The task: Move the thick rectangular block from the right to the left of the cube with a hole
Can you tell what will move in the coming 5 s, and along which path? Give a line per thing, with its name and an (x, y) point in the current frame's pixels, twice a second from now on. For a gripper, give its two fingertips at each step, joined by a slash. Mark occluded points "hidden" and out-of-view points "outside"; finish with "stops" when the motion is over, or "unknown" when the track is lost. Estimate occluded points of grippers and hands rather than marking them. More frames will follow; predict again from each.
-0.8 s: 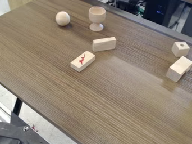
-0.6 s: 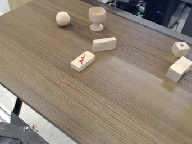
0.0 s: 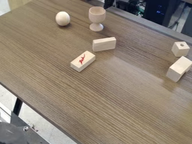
thick rectangular wooden block: (179, 69) (179, 69) (179, 69) (179, 69) (179, 69) (179, 69) (179, 69) (179, 68) (178, 68) (177, 56) (174, 34)
black robot gripper: (88, 0)/(105, 9) (104, 7)/(122, 16) (122, 21)/(140, 31) (139, 32)/(158, 43) (154, 42)/(173, 54) (162, 50)/(182, 63) (167, 56)/(187, 70) (170, 58)/(187, 71) (172, 60)/(187, 71) (172, 49)/(186, 58) (169, 29)/(184, 37)

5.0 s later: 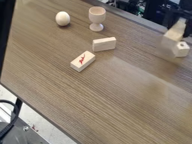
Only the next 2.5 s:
thick rectangular wooden block: (174, 34) (159, 34) (150, 35) (148, 39) (146, 43) (144, 46)
black robot gripper: (169, 29)/(184, 37) (155, 28)/(169, 37) (145, 30)/(159, 38) (142, 33)/(158, 42) (139, 37)/(156, 46) (136, 40)/(155, 49)

